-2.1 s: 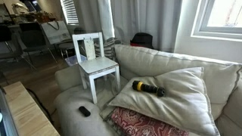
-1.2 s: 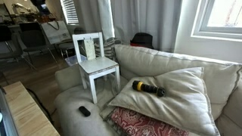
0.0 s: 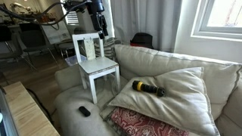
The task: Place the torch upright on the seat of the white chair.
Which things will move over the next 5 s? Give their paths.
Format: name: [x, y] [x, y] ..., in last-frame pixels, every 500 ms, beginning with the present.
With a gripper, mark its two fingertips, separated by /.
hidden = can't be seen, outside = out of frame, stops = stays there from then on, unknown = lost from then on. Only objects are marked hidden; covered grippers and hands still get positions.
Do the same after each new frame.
black and yellow torch: [149, 88] [149, 88] [149, 88] [149, 88] [149, 88] [149, 88] [149, 88] [149, 88] [148, 87] [147, 84] [147, 83]
gripper: [104, 39]/[107, 36] [104, 39]/[107, 36] [119, 50]/[121, 47] [137, 67]/[137, 61] [138, 70]/[140, 64] [144, 77]/[145, 69] [152, 87]/[154, 78] [155, 95]/[156, 86] [155, 95]/[157, 89] [155, 86]/[155, 81] [147, 67]/[146, 62]

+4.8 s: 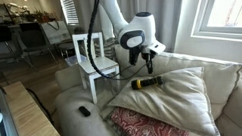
black and yellow torch: [147, 83] [147, 84] [147, 84] [147, 84] [147, 84] [144, 79] [133, 64] [122, 55] [116, 53] [107, 51] [98, 49]
gripper: [150, 74]/[149, 69] [152, 69]/[149, 62] [151, 85]/[148, 76] [150, 89]/[147, 80] [151, 90]/[150, 85] [148, 82]/[148, 81] [139, 67]/[139, 66] [123, 55]/[122, 55] [121, 55]/[120, 55] [108, 51]/[107, 50] [96, 49]/[95, 48]

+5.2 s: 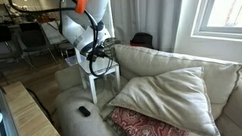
black and yellow torch: [96, 49] [94, 49] hidden hidden hidden hidden hidden hidden hidden hidden [96, 54]
gripper: [96, 48]/[95, 48] [95, 49]/[94, 48] [90, 45]/[89, 45] [86, 43]/[84, 43] [96, 48]/[95, 48] [97, 49]/[96, 49] [97, 50]/[95, 50] [101, 48]/[93, 48] [102, 50]/[91, 49] [101, 52]/[90, 51] [104, 52]/[92, 51]

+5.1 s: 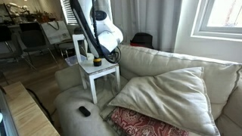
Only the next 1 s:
gripper: [104, 52]/[93, 51] [100, 49]/[88, 47] [99, 46]/[87, 44]

